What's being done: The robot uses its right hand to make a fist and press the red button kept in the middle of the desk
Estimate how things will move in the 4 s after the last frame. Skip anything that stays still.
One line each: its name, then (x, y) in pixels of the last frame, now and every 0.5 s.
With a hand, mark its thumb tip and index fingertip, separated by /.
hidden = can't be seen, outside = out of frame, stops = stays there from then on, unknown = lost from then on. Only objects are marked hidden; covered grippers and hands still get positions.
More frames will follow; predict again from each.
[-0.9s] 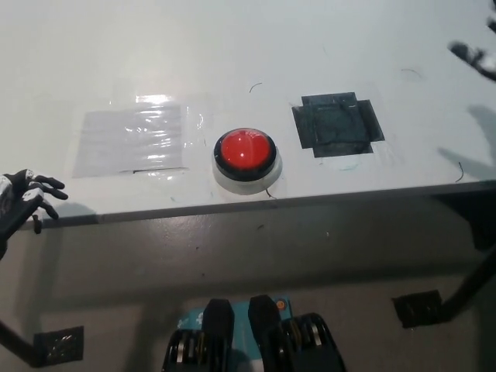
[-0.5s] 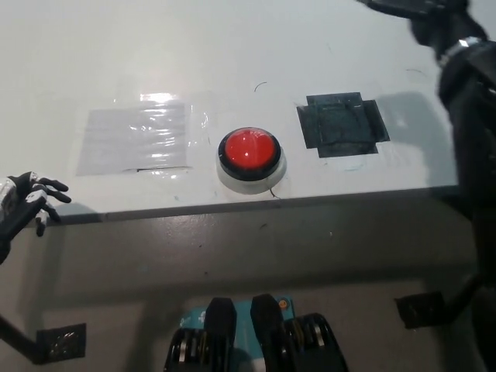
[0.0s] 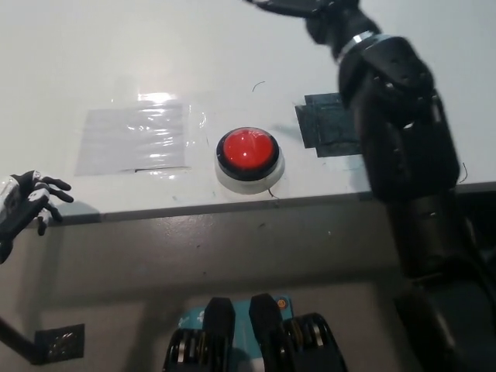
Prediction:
left hand: (60, 219)/(70, 188) (61, 218)/(72, 186) (62, 215)/(73, 183) (64, 206)/(74, 174) (65, 205)/(74, 174) (63, 209)/(74, 176) (63, 214)/(73, 182) (60, 219)/(70, 186) (59, 220)/(68, 188)
right hand: (240, 0)/(262, 0) (189, 74)/(211, 46) (201, 122)/(224, 100) (205, 141)/(226, 119) (210, 143)/(232, 122) (218, 126)/(240, 107) (268, 57)/(285, 45) (363, 66)/(377, 47) (442, 121)/(456, 99)

